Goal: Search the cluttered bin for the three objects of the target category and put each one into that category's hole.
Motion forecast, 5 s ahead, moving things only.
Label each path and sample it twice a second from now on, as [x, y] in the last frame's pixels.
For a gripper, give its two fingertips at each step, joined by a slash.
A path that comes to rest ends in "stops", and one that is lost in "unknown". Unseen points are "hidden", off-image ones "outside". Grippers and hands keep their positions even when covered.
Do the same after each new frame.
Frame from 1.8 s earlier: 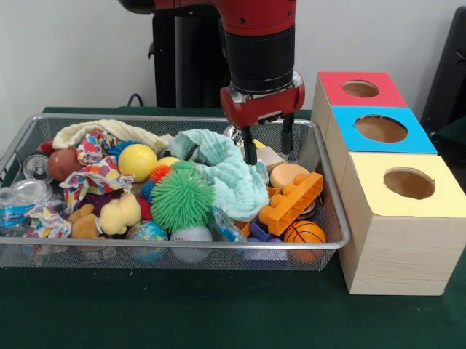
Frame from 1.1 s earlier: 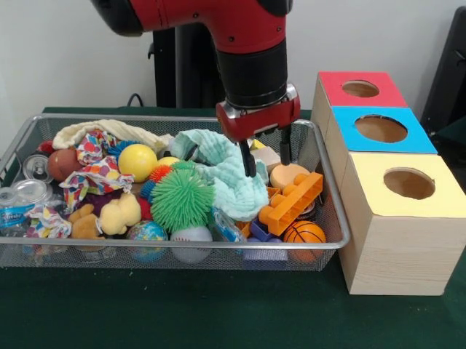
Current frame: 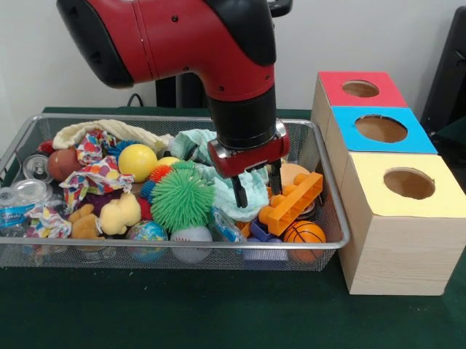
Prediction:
gripper: [269, 195]/[245, 205] [252, 203]/[226, 213] [246, 203]/[222, 215] [236, 201]/[211, 214] [226, 183]/[200, 195] [233, 181]/[205, 192] [242, 200]/[216, 213] [245, 218]/[221, 231] [242, 225]/[217, 238] [237, 229]/[213, 242] [232, 233]/[207, 245]

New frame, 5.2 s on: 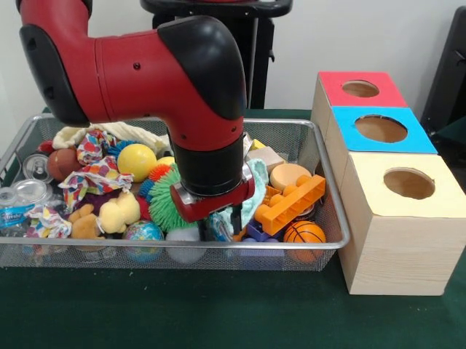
crushed clear plastic bottle with blue label: [218, 233] [217, 233] [222, 228] [232, 214] [240, 200] [232, 208] [221, 210] [218, 195] [218, 175] [222, 157] [234, 146]
mint green cloth: [224, 178] [224, 178] [224, 176] [226, 171] [229, 165] [228, 168] [228, 170] [228, 169] [228, 164] stops
gripper: [228, 237]/[214, 244] [223, 241]/[220, 242] [226, 238]/[223, 239] [243, 212]/[240, 213] [255, 198]/[252, 200] [238, 228]/[235, 229] [232, 220]/[229, 221] [228, 205]/[226, 206] [231, 184]/[229, 185] [237, 168]/[234, 168] [249, 155]/[246, 155]

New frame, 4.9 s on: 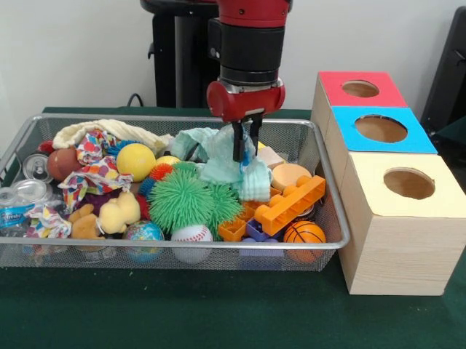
crushed clear plastic bottle with blue label: [232, 147] [240, 142] [234, 153] [231, 159] [229, 158] [222, 166] [219, 174] stops
gripper: [248, 155]/[246, 156] [252, 150]/[250, 151] [245, 164]/[243, 165] [245, 166]/[224, 172] [248, 154]/[225, 161] [255, 136]/[230, 142] [256, 132]/[230, 138] [240, 139]/[214, 145] [233, 169]/[207, 175] [237, 185]/[211, 192] [226, 203]/[200, 210]

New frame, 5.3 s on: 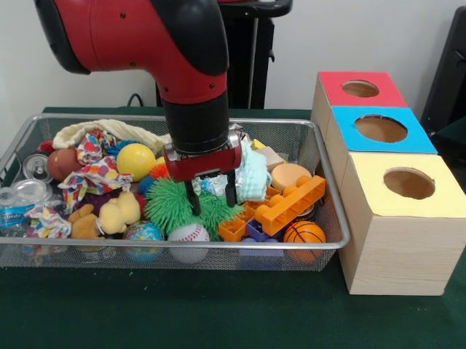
crushed clear plastic bottle with blue label: [214, 180] [220, 168] [220, 143] [213, 128] [207, 125] [199, 129] [198, 129] stops
gripper: [225, 207]/[199, 214] [236, 190]/[212, 199] [237, 145]/[213, 154] [224, 122]/[200, 131] [210, 121]/[187, 130] [213, 127]/[191, 137] [221, 131]/[200, 141] [221, 131]/[199, 141] [212, 126]/[189, 135] [213, 138]/[189, 147] [220, 141]/[196, 150]

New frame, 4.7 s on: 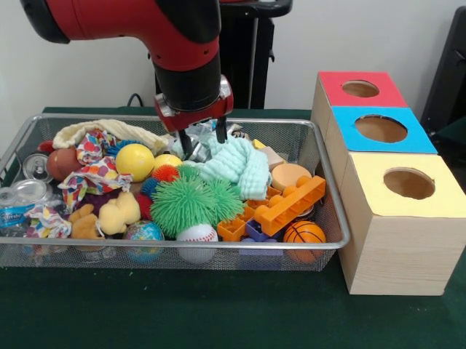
gripper: [215, 143]/[191, 152] [223, 133]/[199, 141] [237, 100]/[214, 104] [228, 107]/[206, 106] [199, 118]/[177, 111] [187, 114]/[164, 107] [201, 119]/[178, 112] [217, 126]/[194, 120] [233, 130]/[212, 124] [232, 129]/[211, 124] [222, 121]/[202, 114]

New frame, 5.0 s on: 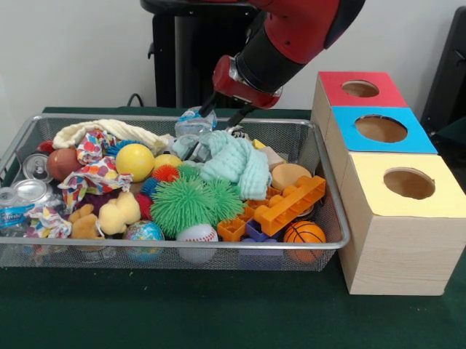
crushed clear plastic bottle with blue label: [195, 127] [195, 127] [196, 127] [192, 127] [183, 128] [171, 131] [164, 133] [162, 133] [171, 115] [208, 113] [268, 133]
gripper: [222, 121]/[202, 114] [216, 122]/[196, 116] [214, 126]/[195, 121] [210, 125]/[191, 120] [198, 123]/[180, 116] [180, 126]/[173, 123] [172, 128]/[164, 125] [171, 126]/[163, 123] [178, 110]/[169, 105] [215, 103]/[204, 98] [282, 128]/[270, 125]

